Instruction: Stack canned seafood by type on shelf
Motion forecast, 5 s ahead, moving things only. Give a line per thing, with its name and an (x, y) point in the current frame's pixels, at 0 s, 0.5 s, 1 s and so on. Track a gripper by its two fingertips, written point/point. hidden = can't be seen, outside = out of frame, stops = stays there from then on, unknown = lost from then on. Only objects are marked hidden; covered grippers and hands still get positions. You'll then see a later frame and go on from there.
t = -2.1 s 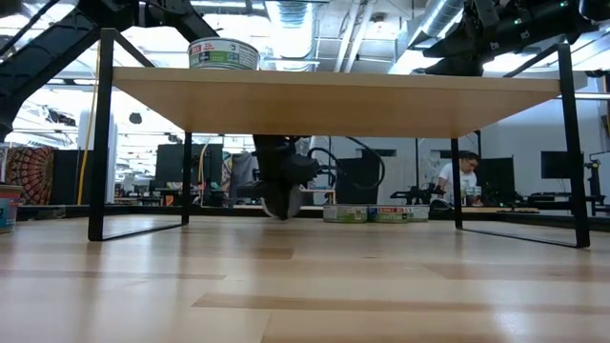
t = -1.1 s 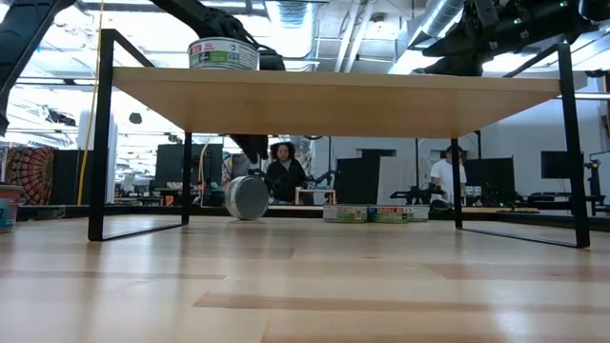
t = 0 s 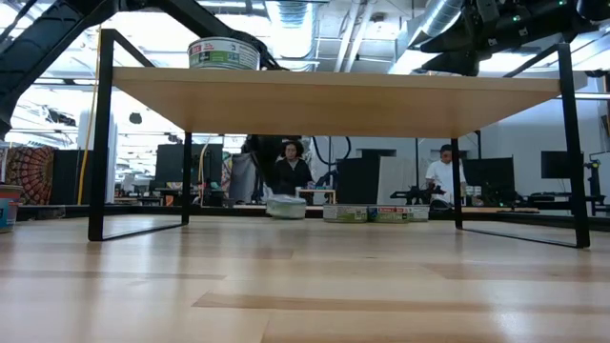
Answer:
robot's left gripper: (271, 184)/(272, 184) (278, 179)/(278, 181) (276, 186)/(277, 190) (275, 197)/(278, 197) (261, 181)/(265, 184) (258, 179)/(266, 181) (259, 180)/(263, 184) (248, 182)/(253, 188) (248, 192)/(251, 199) (261, 196)/(267, 204) (266, 190)/(274, 194)
robot's right gripper: (420, 50)/(421, 67) (420, 50)/(421, 67) (399, 75)/(403, 88) (346, 120)/(352, 129) (317, 148)/(323, 156) (300, 172)/(306, 177) (306, 175)/(309, 175) (308, 172)/(310, 171) (313, 191)/(315, 189) (310, 187)/(311, 185) (316, 190)/(318, 189)

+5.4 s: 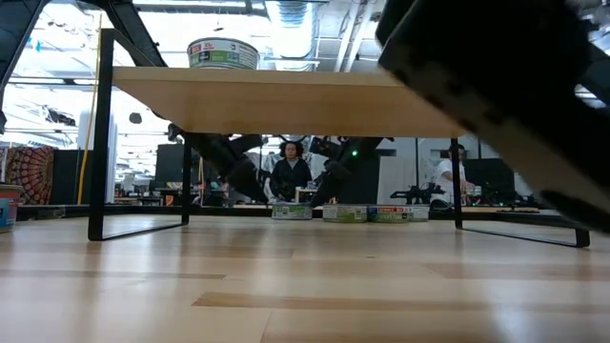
green and white seafood can: (292, 212) (290, 212) (290, 212) (291, 212) (292, 211) (294, 209) (296, 204) (297, 199) stops
robot's left gripper: (263, 195)/(269, 200) (262, 188)/(268, 194) (259, 198)/(267, 204) (263, 206)/(268, 212) (275, 210)/(279, 217) (283, 210)/(285, 216) (284, 209)/(285, 216) (282, 211)/(284, 217) (281, 213)/(282, 218) (273, 213)/(274, 217) (282, 196)/(286, 199)
robot's right gripper: (312, 205)/(313, 203) (313, 207)/(315, 204) (312, 205)/(314, 203) (315, 207)/(317, 205) (312, 206)/(314, 205) (301, 202)/(301, 199) (294, 178)/(293, 178) (283, 163)/(281, 167) (285, 166)/(284, 170) (295, 155)/(295, 159) (306, 144)/(306, 149)

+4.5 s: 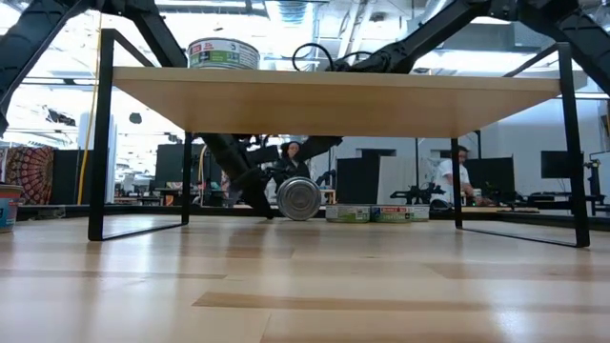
green and white seafood can: (299, 198) (299, 198) (295, 198) (297, 196) (303, 186) (299, 137) hidden (248, 25) (234, 22) (236, 28) (236, 28)
robot's left gripper: (273, 213)/(274, 217) (282, 196)/(286, 199) (293, 186)/(297, 189) (295, 187)/(297, 188) (301, 176)/(303, 177) (303, 127)/(304, 127) (285, 60)/(285, 59) (256, 15)/(251, 16) (241, 10)/(235, 12) (240, 17)/(233, 21) (238, 21)/(223, 22)
robot's right gripper: (295, 155)/(295, 159) (306, 144)/(306, 149) (310, 129)/(310, 136) (313, 105)/(313, 114) (321, 83)/(321, 94) (339, 90)/(339, 102) (358, 65)/(356, 79) (380, 51)/(377, 69) (381, 53)/(380, 70) (375, 56)/(374, 73) (374, 58)/(373, 74)

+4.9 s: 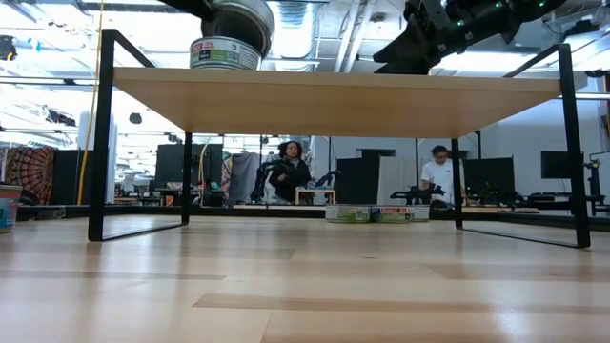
green and white seafood can: (347, 213) (347, 213) (347, 213) (347, 213) (347, 213) (347, 213) (347, 213) (347, 213) (347, 213) (321, 213) (295, 213)
robot's left gripper: (239, 18)/(225, 19) (234, 26)/(217, 25) outside (255, 91)/(259, 89) (268, 163)/(274, 167) (300, 186)/(304, 187) (314, 182)/(316, 183) (326, 182)/(330, 185) (323, 189)/(327, 194) (293, 179)/(294, 183) (273, 183)/(272, 185)
robot's right gripper: (374, 58)/(373, 75) (374, 58)/(373, 74) (373, 55)/(372, 71) (366, 95)/(370, 107) (367, 123)/(373, 133) (348, 169)/(354, 176) (350, 191)/(354, 192) (349, 193)/(352, 194) (358, 196)/(361, 197) (325, 203)/(326, 204) (327, 191)/(326, 194)

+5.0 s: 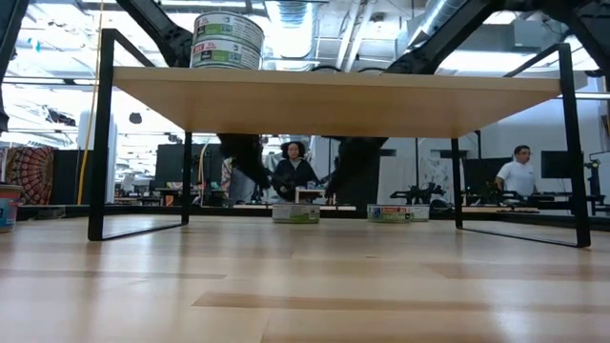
green and white seafood can: (295, 213) (285, 212) (269, 212) (262, 212) (242, 212) (222, 212) (201, 211) (181, 211) (176, 211) (171, 211) (170, 211)
robot's left gripper: (273, 183)/(272, 185) (250, 199)/(249, 201) (254, 196)/(254, 199) (268, 186)/(269, 190) (215, 195)/(210, 203) (209, 160)/(209, 165) (216, 190)/(219, 192) (176, 193)/(179, 199) (164, 149)/(167, 152) (175, 141)/(175, 146) (156, 173)/(158, 180)
robot's right gripper: (327, 191)/(326, 194) (299, 195)/(300, 196) (329, 153)/(330, 160) (342, 133)/(344, 142) (347, 112)/(348, 123) (351, 113)/(351, 124) (353, 116)/(352, 127) (350, 114)/(350, 125) (354, 117)/(354, 129) (346, 63)/(348, 73) (388, 41)/(388, 53)

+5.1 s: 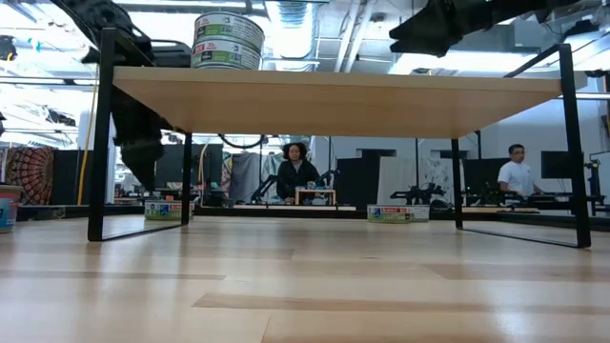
green and white seafood can: (170, 211) (170, 211) (183, 211) (192, 206) (201, 202) (210, 197) (218, 197) (206, 197) (195, 197) (216, 146) hidden
robot's left gripper: (154, 180)/(156, 187) (163, 183)/(168, 184) (177, 205)/(182, 202) (178, 208)/(178, 208) (165, 212)/(165, 212) (160, 214)/(160, 214) (190, 173)/(190, 173) (216, 165)/(220, 166) (201, 202)/(197, 207) (220, 154)/(220, 155) (242, 72)/(243, 65)
robot's right gripper: (390, 36)/(390, 49) (386, 40)/(386, 53) (380, 44)/(380, 56) (380, 47)/(381, 59) (380, 47)/(381, 59) (380, 46)/(381, 59) (381, 48)/(381, 60) (386, 60)/(386, 72) (385, 60)/(386, 72) (386, 67)/(388, 78) (388, 70)/(389, 81)

